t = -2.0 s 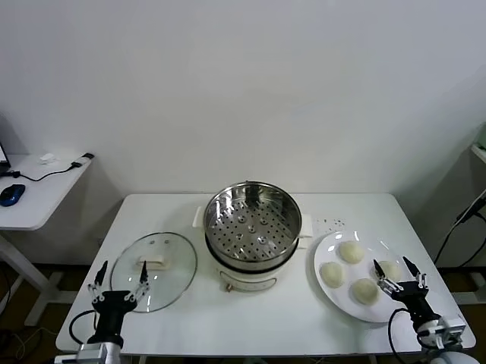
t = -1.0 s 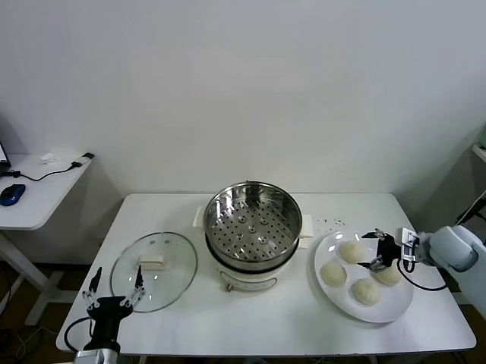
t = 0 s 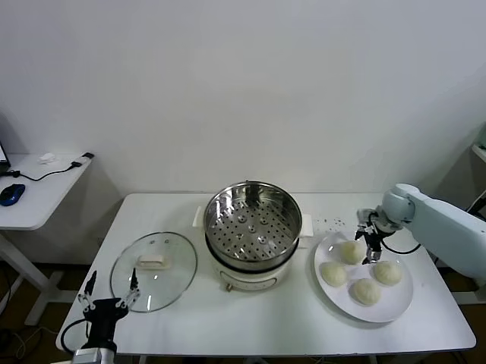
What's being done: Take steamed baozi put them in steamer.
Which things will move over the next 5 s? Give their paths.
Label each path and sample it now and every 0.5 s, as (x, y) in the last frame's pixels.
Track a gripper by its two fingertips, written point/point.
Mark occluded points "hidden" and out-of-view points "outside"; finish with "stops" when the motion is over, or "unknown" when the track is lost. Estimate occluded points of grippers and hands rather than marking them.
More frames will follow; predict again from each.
white baozi: (351, 252) (350, 252) (349, 242) (349, 229) (311, 184) (264, 193) (255, 206) stops
robot's left gripper: (94, 272)/(132, 269) (93, 274)/(131, 271) (93, 277)/(131, 274) (91, 280)/(130, 278) (95, 279)/(133, 276) (95, 278)/(133, 275) (93, 281)/(131, 279) (93, 282)/(131, 279) (92, 279)/(131, 277) (93, 280)/(132, 278) (93, 284)/(132, 282)
robot's right gripper: (357, 239)/(362, 264) (352, 241)/(357, 262) (354, 243)/(358, 260) (339, 210)/(349, 226) (290, 175)/(310, 184) (250, 194)/(270, 196) (247, 207)/(266, 207) (242, 205)/(269, 206) (266, 179)/(292, 193) (327, 195)/(337, 222) (351, 246)/(358, 273)

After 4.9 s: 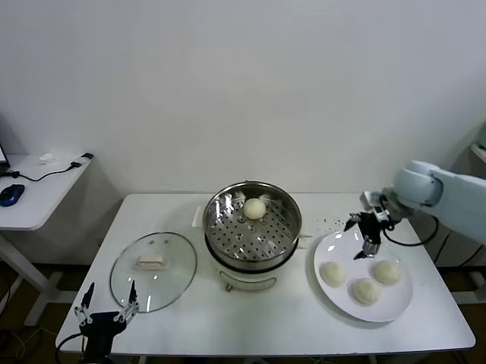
white baozi: (333, 275) (333, 275) (333, 275) (335, 264) (338, 254) (301, 241) (264, 227) (234, 218) (232, 226) (230, 231) (230, 231)
robot's left gripper: (92, 284)/(131, 281) (92, 286)/(131, 284) (92, 287)/(130, 283) (92, 288)/(131, 285) (91, 289)/(130, 286) (99, 286)/(138, 285) (103, 282)/(141, 282) (103, 284)/(141, 284) stops
robot's right gripper: (351, 239)/(358, 267) (344, 257)/(349, 284) (334, 261)/(339, 287) (335, 264)/(338, 283) (340, 236)/(343, 254) (306, 175)/(308, 193) (253, 190)/(255, 209) (236, 216)/(237, 234) (234, 220)/(235, 245) (248, 203)/(250, 229) (300, 204)/(305, 231)

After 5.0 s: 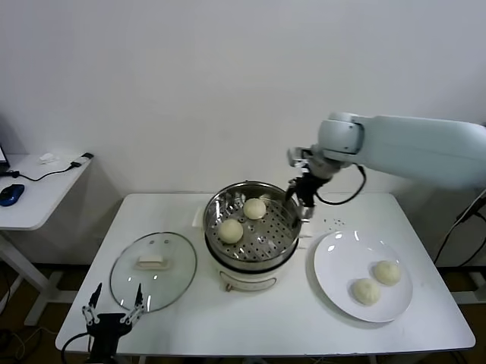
white baozi: (365, 291) (365, 291) (365, 291) (365, 291) (363, 283) (350, 245) (332, 205) (277, 202) (257, 238) (254, 249) (254, 249)
robot's left gripper: (100, 284)/(138, 284) (99, 284)/(137, 284) (98, 288)/(136, 287) (100, 291)/(137, 290) (104, 290)/(141, 289) (105, 289)/(142, 289) (106, 290)/(143, 290) (104, 295)/(141, 295) stops
robot's right gripper: (300, 204)/(305, 231) (350, 242)/(358, 271) (367, 269)/(376, 298) (367, 276)/(375, 303) (367, 281)/(373, 301) (359, 258)/(367, 276) (318, 190)/(336, 202) (263, 201)/(284, 204) (246, 237)/(267, 237) (242, 250)/(266, 249) (242, 232)/(273, 233)

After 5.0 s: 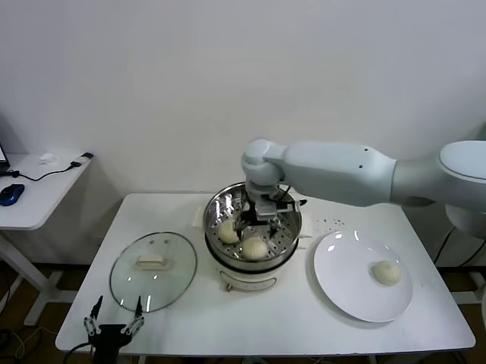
white baozi: (387, 272) (387, 272) (387, 272) (387, 272) (387, 272) (387, 272) (382, 264) (366, 229) (313, 191) (279, 202) (275, 223)
robot's left gripper: (101, 297)/(138, 296) (102, 294)/(138, 294) (99, 295)/(137, 295) (100, 296)/(137, 296) (99, 297)/(136, 297) (99, 297)/(136, 296) (98, 298)/(136, 298) (103, 294)/(141, 294) (110, 289)/(148, 290) (111, 293)/(148, 293) (109, 295)/(146, 295)
robot's right gripper: (242, 232)/(273, 233) (277, 184)/(298, 206) (350, 212)/(359, 239) (384, 252)/(392, 280) (389, 259)/(396, 286) (388, 261)/(393, 284) (388, 263)/(392, 281) (369, 223)/(372, 238) (310, 178)/(312, 194) (278, 196)/(280, 212) (279, 217)/(281, 232)

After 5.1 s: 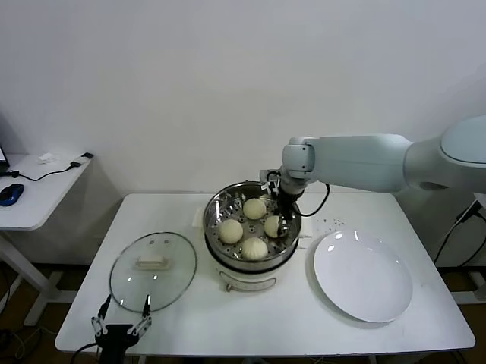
robot's left gripper: (109, 295)/(146, 295) (108, 294)/(145, 294) (106, 289)/(142, 289) (101, 283)/(139, 284) (96, 275)/(134, 279) (103, 259)/(129, 275) (137, 255)/(147, 273) (148, 248)/(153, 265) (148, 239)/(152, 256) (151, 243)/(153, 253) (149, 245)/(150, 247)
robot's right gripper: (279, 219)/(282, 235) (277, 212)/(281, 236) (282, 190)/(285, 215) (289, 178)/(282, 205) (305, 183)/(288, 204) (353, 201)/(330, 212) (372, 221)/(346, 228) (380, 224)/(353, 230) (384, 226)/(356, 231) stops

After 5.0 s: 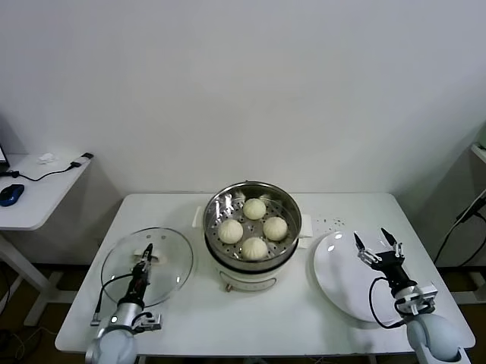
glass lid with white handle: (147, 268) (134, 256) (140, 239) (194, 226) (246, 218) (260, 218) (253, 221) stops
robot's left gripper: (149, 245)/(150, 247) (136, 233)/(136, 235) (134, 213)/(135, 214) (190, 198)/(191, 200) (246, 189)/(246, 191) (260, 189)/(260, 191) (252, 192)/(252, 194) (250, 194)/(250, 196) (250, 195)/(250, 197) (245, 194)/(245, 206) (237, 194)/(242, 216)
robot's right gripper: (383, 229)/(355, 233) (384, 226)/(357, 230) (383, 221)/(356, 226) (384, 220)/(357, 225) (393, 222)/(365, 227) stops

